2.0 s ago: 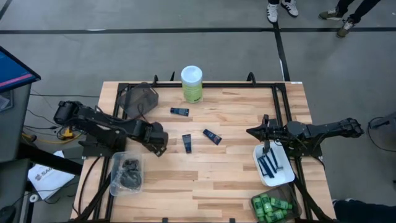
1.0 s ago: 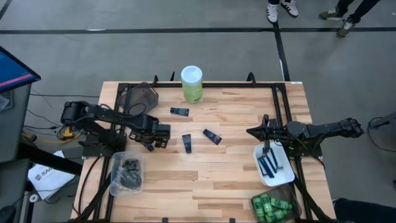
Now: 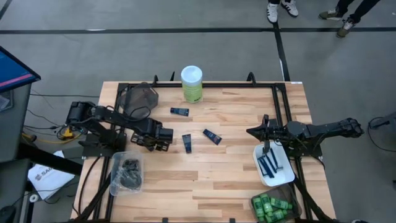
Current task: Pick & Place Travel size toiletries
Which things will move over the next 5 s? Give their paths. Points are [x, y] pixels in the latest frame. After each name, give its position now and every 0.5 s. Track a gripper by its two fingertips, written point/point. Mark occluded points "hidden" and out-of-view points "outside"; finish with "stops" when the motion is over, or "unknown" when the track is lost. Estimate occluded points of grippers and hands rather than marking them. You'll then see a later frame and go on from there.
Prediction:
robot's left gripper: [147, 145]/[156, 147] [148, 145]/[156, 147] [152, 143]/[156, 145] [159, 143]/[161, 144] [161, 149]/[163, 151] [143, 142]/[153, 148] [143, 147]/[153, 151] [150, 146]/[160, 149] [153, 147]/[159, 149] [155, 147]/[160, 148] [161, 137]/[165, 137]

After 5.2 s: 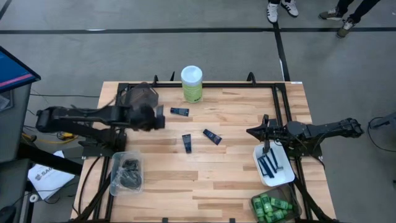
dark blue toiletry tube: [179, 111] [179, 111] [179, 111] [179, 111] [179, 111] [179, 111] [179, 111] [180, 111] [180, 111] [182, 112] [170, 104]
robot's left gripper: [159, 125]/[163, 124] [147, 101]/[151, 100] [143, 101]/[148, 100] [143, 102]/[150, 102] [152, 98]/[159, 98] [171, 101]/[176, 107] [179, 101]/[183, 112] [179, 104]/[183, 114] [178, 113]/[180, 121] [178, 117]/[180, 120] [178, 107]/[179, 110]

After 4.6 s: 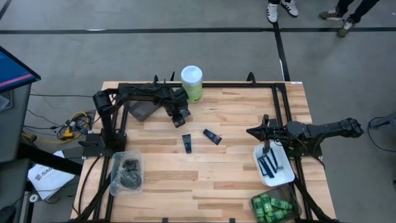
dark blue toiletry tube: [182, 113] [167, 102] [152, 92] [144, 102] hidden hidden hidden [147, 108] [147, 108] [147, 108] hidden
robot's left gripper: [178, 117]/[180, 120] [172, 99]/[174, 102] [144, 87]/[148, 90] [138, 102]/[144, 105] [158, 107]/[165, 114] [181, 137]/[180, 149] [192, 142]/[188, 153] [190, 145]/[184, 155] [184, 146]/[182, 151] [186, 140]/[185, 145] [167, 99]/[170, 104]

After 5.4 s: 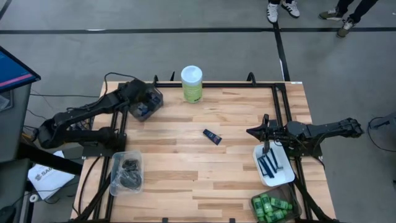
dark blue toiletry tube: [212, 137] [212, 137] [212, 137] [212, 137] [212, 137] [212, 137] [212, 137] [209, 135] [190, 126] [178, 114] [178, 114]
robot's left gripper: [147, 91]/[151, 94] [145, 91]/[154, 98] [157, 87]/[165, 95] [150, 83]/[157, 90] [148, 82]/[154, 90] [149, 84]/[155, 92] [149, 84]/[155, 92] [152, 87]/[156, 96] [165, 100]/[164, 109] [172, 108]/[169, 117] [178, 105]/[176, 115]
robot's right gripper: [246, 131]/[246, 130] [248, 127]/[248, 127] [253, 116]/[253, 116] [255, 105]/[255, 105] [226, 108]/[229, 104] [209, 132]/[213, 123] [209, 144]/[213, 136] [210, 143]/[210, 142] [190, 128]/[190, 127] [177, 115]/[178, 114] [177, 116]/[178, 115]

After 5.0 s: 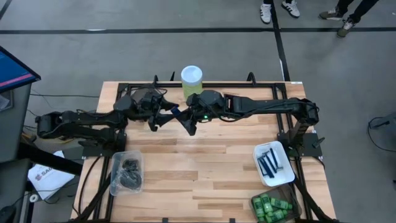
dark blue toiletry tube: [178, 114] [178, 114] [177, 113] [173, 107] hidden hidden [140, 101] stops
robot's left gripper: [178, 105]/[176, 115] [180, 106]/[178, 113] [180, 107]/[179, 111] [173, 99]/[175, 103] [150, 93]/[154, 96] [142, 92]/[148, 96] [145, 85]/[150, 90] [106, 91]/[106, 91] [130, 103]/[130, 103] [145, 116]/[145, 116] [150, 132]/[150, 132]
robot's right gripper: [177, 116]/[178, 115] [177, 116]/[178, 115] [176, 120]/[178, 113] [196, 122]/[198, 114] [202, 125]/[205, 118] [203, 127]/[206, 119] [227, 103]/[229, 96] [261, 97]/[261, 97] [258, 108]/[258, 108] [253, 114]/[253, 114] [250, 117]/[250, 117]

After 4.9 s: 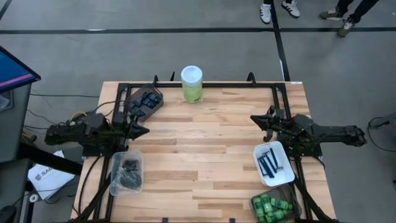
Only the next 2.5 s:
robot's left gripper: [149, 130]/[149, 130] [151, 140]/[151, 140] stops

